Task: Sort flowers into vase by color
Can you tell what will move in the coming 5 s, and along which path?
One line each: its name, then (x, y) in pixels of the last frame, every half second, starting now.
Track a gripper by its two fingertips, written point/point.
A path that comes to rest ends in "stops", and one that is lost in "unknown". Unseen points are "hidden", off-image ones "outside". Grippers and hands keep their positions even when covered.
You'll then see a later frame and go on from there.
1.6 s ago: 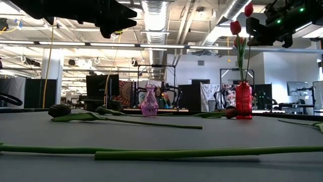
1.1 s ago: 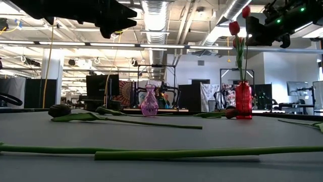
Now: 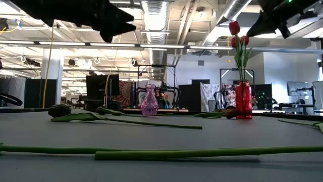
dark purple tulip: (115, 120) (115, 120) (115, 120) (115, 120) (115, 120) (114, 120) (114, 118) (126, 92) (130, 80) (117, 51) (113, 57)
robot's left gripper: (135, 28)/(133, 20) (122, 43)/(116, 34) (128, 71)/(120, 66) (124, 105)/(113, 102) (110, 116)/(98, 115) (101, 125)/(88, 126) (100, 123)/(99, 123) (118, 94)/(118, 94) (120, 82)/(120, 82) (110, 55)/(109, 55) (108, 60)/(108, 60)
robot's right gripper: (245, 35)/(247, 36) (255, 23)/(256, 26) (270, 15)/(269, 19) (286, 32)/(284, 36) (283, 51)/(281, 55) (270, 53)/(268, 56) (267, 53)/(266, 56) (260, 46)/(259, 50) (232, 30)/(231, 34) outside/(195, 3) (161, 29)/(162, 35)

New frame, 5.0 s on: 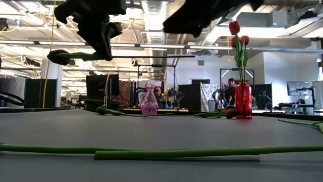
dark purple tulip: (113, 57) (113, 57) (113, 57) (112, 57) (121, 65) (133, 76) (140, 41) (154, 16) (157, 4) (151, 1) (149, 1)
robot's left gripper: (108, 60)/(108, 60) (108, 60)/(108, 60) (108, 60)/(108, 60) (108, 60)/(108, 60) (113, 59)/(110, 59) (128, 10)/(123, 6) outside outside (116, 3)/outside (138, 13)/(137, 3) (147, 13)/(147, 2)
robot's right gripper: (161, 29)/(162, 35) (148, 60)/(152, 65) (154, 65)/(156, 68) (156, 67)/(156, 68) (161, 72)/(161, 72) (164, 82)/(164, 82) (168, 57)/(169, 57) (177, 27)/(177, 28) (176, 21)/(176, 21) (161, 14)/(161, 15) (158, 15)/(158, 16)

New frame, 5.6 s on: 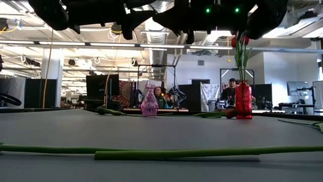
dark purple tulip: (145, 3) (144, 3) (143, 3) (141, 4) (149, 11) (142, 35) (146, 44) (145, 50) (148, 56) (153, 61) (158, 62)
robot's left gripper: (155, 11)/(155, 0) (155, 5)/outside (155, 11)/(155, 11) (155, 16)/(155, 16) (158, 27)/(158, 27) (147, 48)/(147, 48) (150, 56)/(150, 56) (148, 61)/(148, 61) (151, 69)/(151, 69) (146, 71)/(150, 69) (138, 70)/(141, 67)
robot's right gripper: (152, 18)/(153, 19) (153, 19)/(153, 19) (152, 19)/(153, 21) (152, 25)/(154, 27) (178, 55)/(184, 59) (192, 70)/(197, 72) (192, 70)/(197, 72) (192, 70)/(197, 72) (191, 67)/(196, 70) stops

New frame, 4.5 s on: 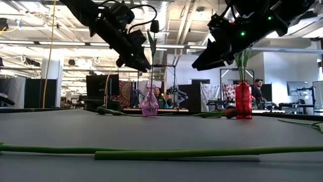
dark purple tulip: (153, 61) (158, 62) stops
robot's left gripper: (146, 71)/(150, 69) (138, 70)/(141, 67) (132, 70)/(134, 68) (127, 73)/(126, 72) (124, 79)/(121, 78) (121, 102)/(115, 105) (119, 104)/(112, 107) (96, 88)/(93, 88) (91, 81)/(93, 82) (108, 90)/(113, 91) (114, 93)/(122, 93)

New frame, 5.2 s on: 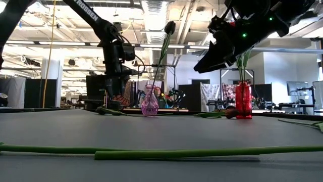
dark purple tulip: (127, 114) (127, 114) (127, 114) (127, 114) (127, 114) (125, 114) (124, 98) (124, 70) (127, 44) (142, 31) (146, 37)
robot's left gripper: (112, 98)/(122, 96) (110, 99)/(121, 97) (106, 99)/(118, 98) (115, 106)/(126, 105) (117, 117)/(128, 117) (120, 118)/(122, 118) (118, 109)/(119, 109) (120, 82)/(120, 82) (127, 43)/(127, 43) (144, 27)/(144, 27) (146, 34)/(146, 34)
robot's right gripper: (193, 70)/(197, 73) (194, 68)/(197, 71) (195, 67)/(197, 69) (195, 68)/(197, 69) (199, 73)/(199, 73) (198, 72)/(199, 72) (198, 72)/(199, 72) (198, 72)/(199, 72) (200, 74)/(201, 75) (195, 65)/(196, 69) (191, 64)/(195, 69)

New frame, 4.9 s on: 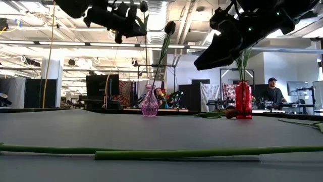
dark purple tulip: (145, 35) (149, 43) (150, 46) (150, 50) (149, 56) (146, 62) (143, 67) (143, 69) stops
robot's left gripper: (146, 34)/(146, 34) (150, 40)/(150, 40) (152, 42)/(152, 42) (149, 49)/(149, 49) (150, 53)/(150, 52) (147, 62)/(149, 60) (137, 64)/(139, 64) (123, 60)/(124, 59) (115, 51)/(114, 47) (128, 18)/(123, 8) outside
robot's right gripper: (193, 65)/(196, 70) (187, 62)/(193, 67) (187, 64)/(193, 68) (187, 64)/(193, 68) (187, 64)/(193, 68) (187, 64)/(193, 68) (187, 64)/(193, 68) (187, 63)/(193, 67) (186, 51)/(190, 59) (202, 24)/(199, 42) (227, 22)/(222, 49)

